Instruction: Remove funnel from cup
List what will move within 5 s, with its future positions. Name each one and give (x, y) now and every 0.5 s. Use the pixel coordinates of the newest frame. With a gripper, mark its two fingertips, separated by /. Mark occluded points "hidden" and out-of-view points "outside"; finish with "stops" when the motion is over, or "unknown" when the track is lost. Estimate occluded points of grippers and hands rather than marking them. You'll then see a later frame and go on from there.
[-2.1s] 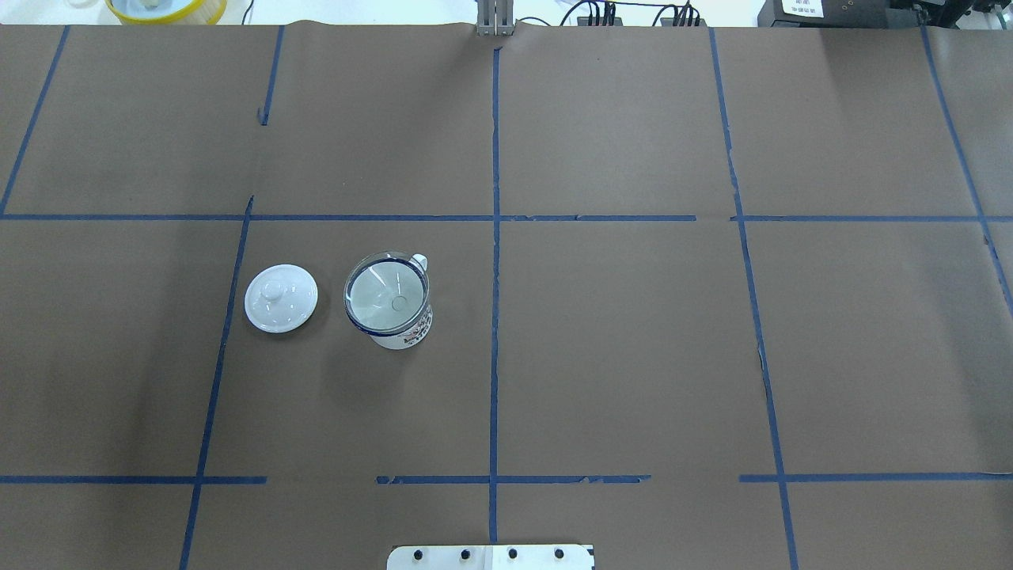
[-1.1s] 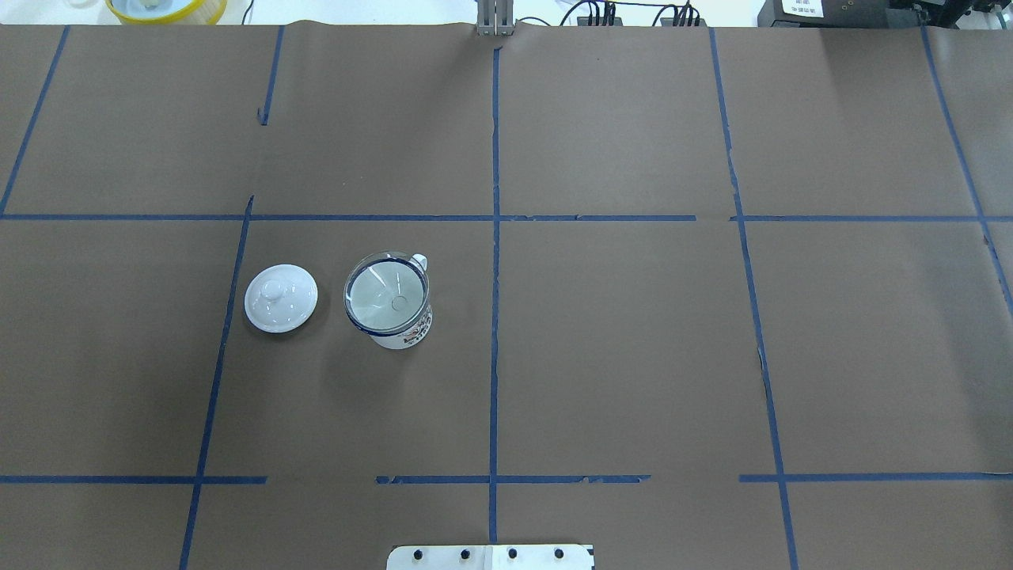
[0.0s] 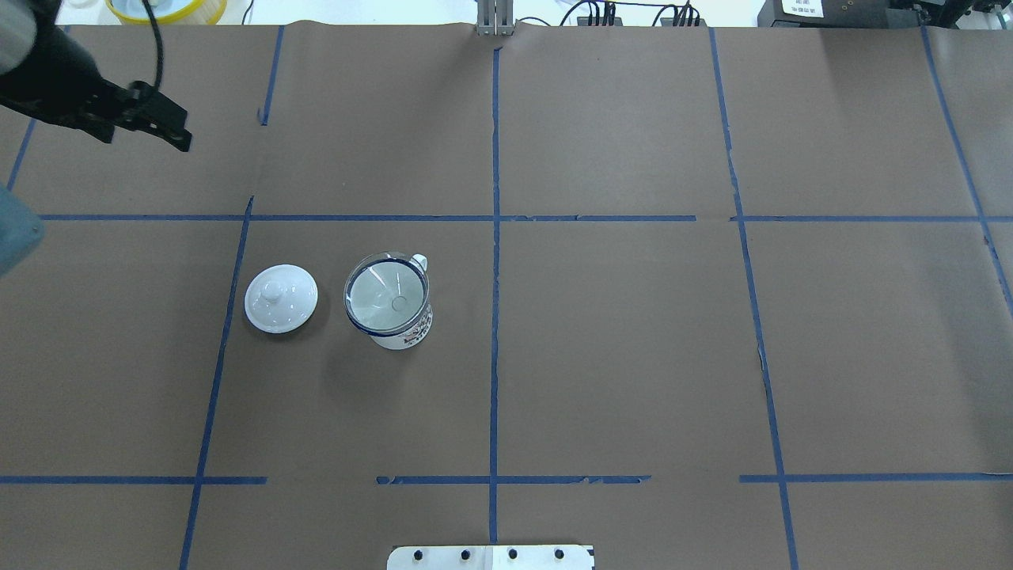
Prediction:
clear glass funnel: (386, 295) (386, 295) (386, 295) (386, 295) (389, 296) (392, 301) (384, 302) (358, 285) (305, 248) (282, 153) (289, 111)
robot's left gripper: (117, 137)/(188, 146) (219, 175)/(288, 186) (304, 218)/(374, 222) (372, 262)/(440, 261) (403, 300)/(463, 299) (427, 314)/(445, 313) (423, 311)/(430, 311) (407, 305)/(413, 305) (358, 241)/(365, 241) (329, 134)/(335, 132) (319, 74)/(323, 70)

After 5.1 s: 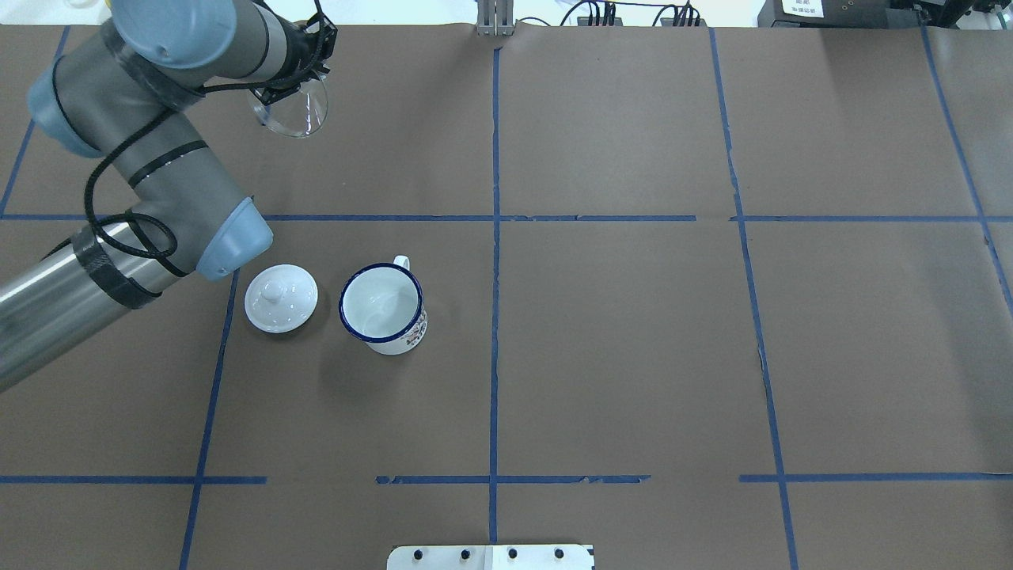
clear glass funnel: (291, 104) (308, 140) (320, 154) (329, 155) stops
robot's left gripper: (319, 75)/(323, 71) (330, 120)/(333, 116) (332, 127)/(335, 123) (323, 141)/(344, 111) (301, 162)/(340, 124) (239, 196)/(292, 170) (205, 217)/(268, 209) (233, 257)/(294, 253) (251, 278)/(308, 274) (257, 281)/(301, 278) (259, 283)/(298, 281)

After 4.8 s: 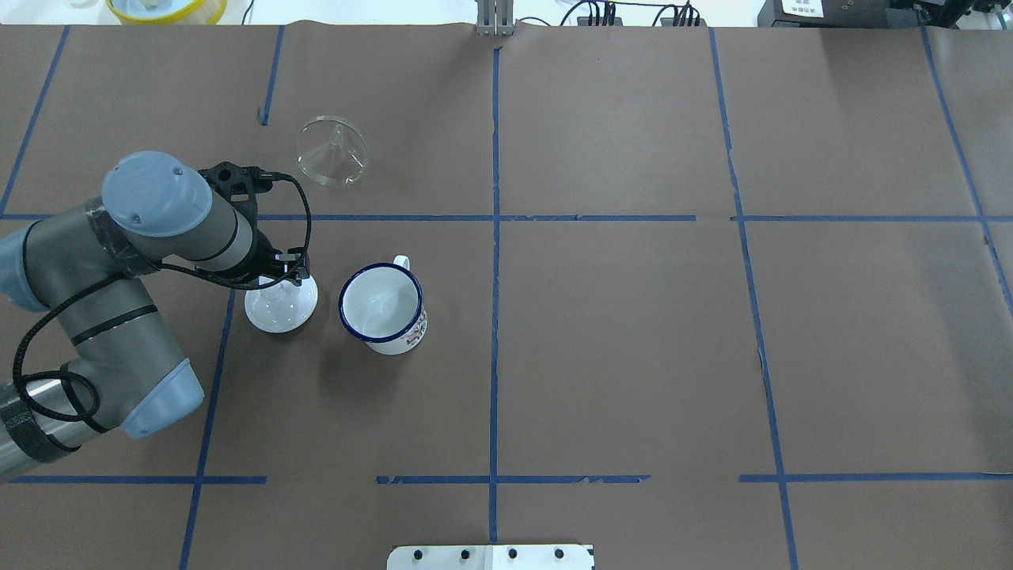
white lid with knob: (280, 298) (280, 298) (280, 298) (279, 297) (279, 296) (315, 292) (347, 290) (364, 293) (380, 296) stops
robot's left gripper: (258, 283)/(299, 280) (257, 285)/(296, 282) (254, 287)/(292, 285) (264, 287)/(286, 286) (250, 283)/(275, 282) (255, 268)/(284, 265) (334, 273)/(362, 268) (358, 274)/(383, 268) (363, 281)/(388, 276) stops

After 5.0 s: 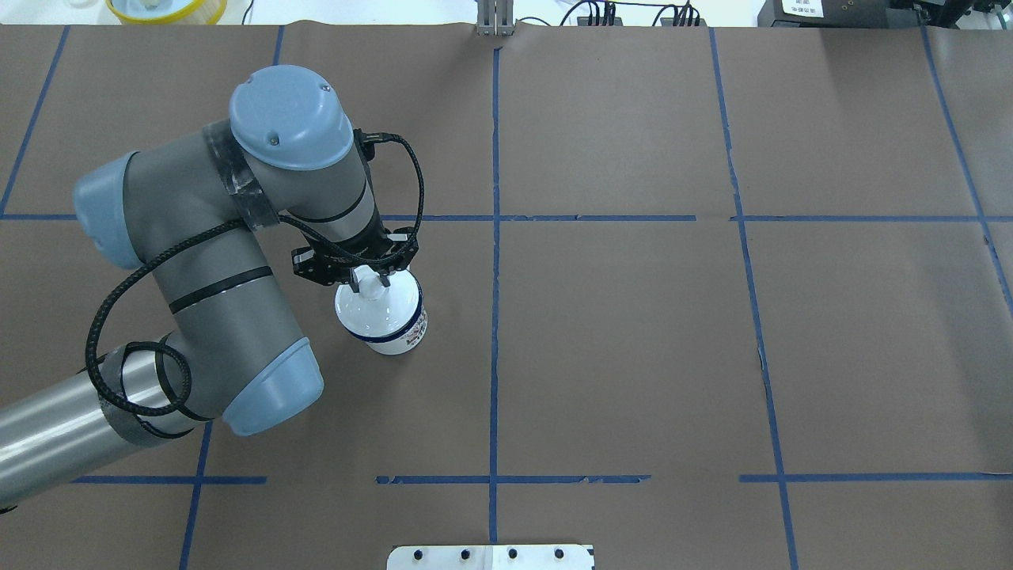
robot's left gripper: (359, 286)/(385, 281) (358, 286)/(384, 281) (360, 286)/(386, 281) (360, 286)/(386, 281) (337, 286)/(404, 273) (337, 285)/(405, 272) (352, 281)/(421, 267) (387, 272)/(452, 255) (405, 272)/(469, 255) (410, 288)/(475, 272) (415, 289)/(478, 274)

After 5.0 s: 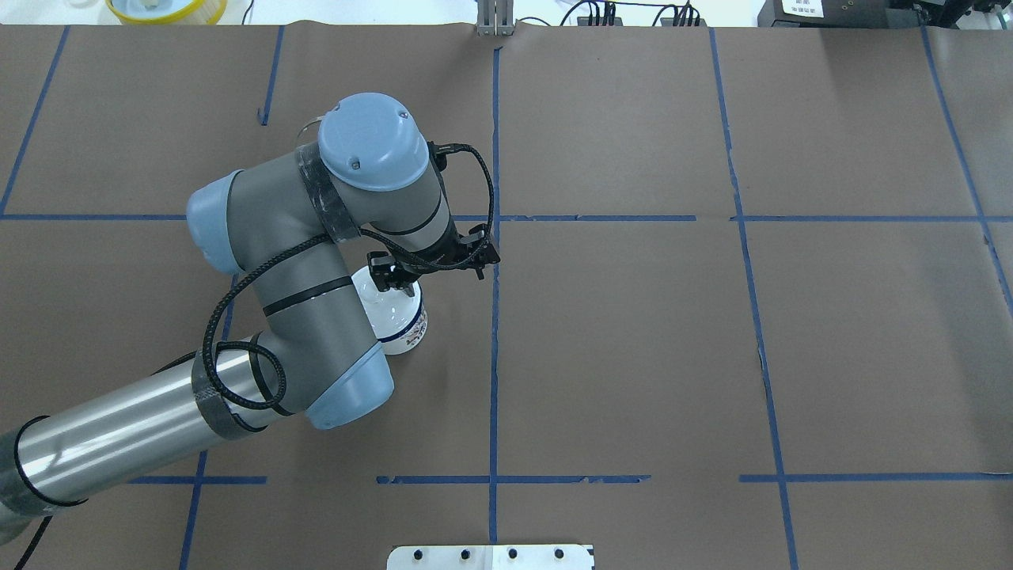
robot's left gripper: (415, 289)/(478, 274) (417, 288)/(480, 273) (370, 250)/(438, 233) (238, 163)/(309, 162) (63, 96)/(131, 111) outside outside outside outside outside outside

